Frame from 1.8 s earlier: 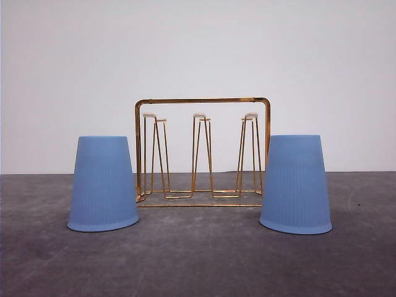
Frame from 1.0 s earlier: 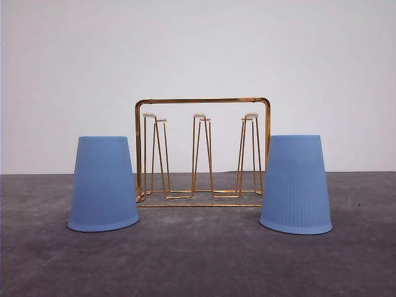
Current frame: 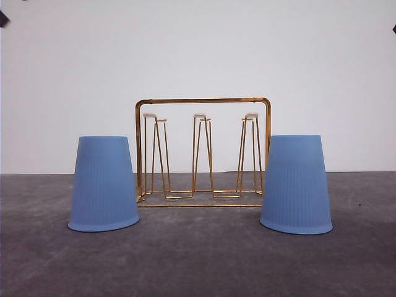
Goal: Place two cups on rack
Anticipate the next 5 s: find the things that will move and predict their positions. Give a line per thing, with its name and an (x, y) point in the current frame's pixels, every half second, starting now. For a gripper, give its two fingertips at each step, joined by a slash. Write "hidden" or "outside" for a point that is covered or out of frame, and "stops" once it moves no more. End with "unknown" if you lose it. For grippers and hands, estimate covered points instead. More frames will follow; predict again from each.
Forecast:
blue ribbed cup: (103, 184) (103, 184) (102, 148) (101, 113) (119, 75) (142, 99) (147, 138) (150, 147) stops
blue ribbed cup: (296, 184) (296, 184) (296, 184) (296, 184) (296, 184) (296, 184) (296, 184) (296, 184) (296, 184) (298, 182) (301, 146)
robot's left gripper: (10, 11)/outside (103, 100)/(127, 90) (116, 171)/(141, 165) (115, 153)/(128, 148) (128, 39)/(142, 34) (148, 98)/(162, 95) (152, 130)/(176, 124) (111, 77)/(134, 64) (34, 105)/(62, 90) (22, 111)/(53, 94) (22, 111)/(53, 94)
robot's right gripper: outside outside outside outside outside outside outside (395, 25)/outside (329, 60)/(356, 79) (267, 149)/(296, 156) (279, 146)/(296, 152)

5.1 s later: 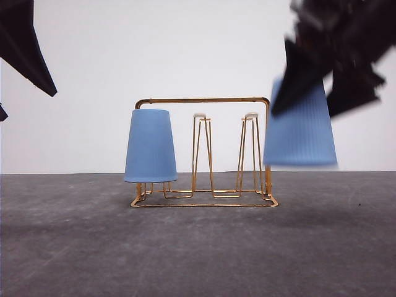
blue ribbed cup: (299, 122) (268, 62) (257, 129) (253, 146) stops
robot's left gripper: (22, 111)/(53, 94) (22, 111)/(54, 93) (22, 111)/(54, 93) (21, 112)/(53, 94) outside/(29, 90) outside/(5, 100) outside outside outside stops
robot's right gripper: (275, 116)/(292, 123) (247, 29)/(263, 36) (232, 136)/(255, 140) (245, 85)/(273, 95) (295, 66)/(323, 79) (330, 102)/(357, 117) (338, 100)/(341, 101) (334, 89)/(337, 91) (334, 88)/(336, 89) (333, 87)/(336, 89) outside

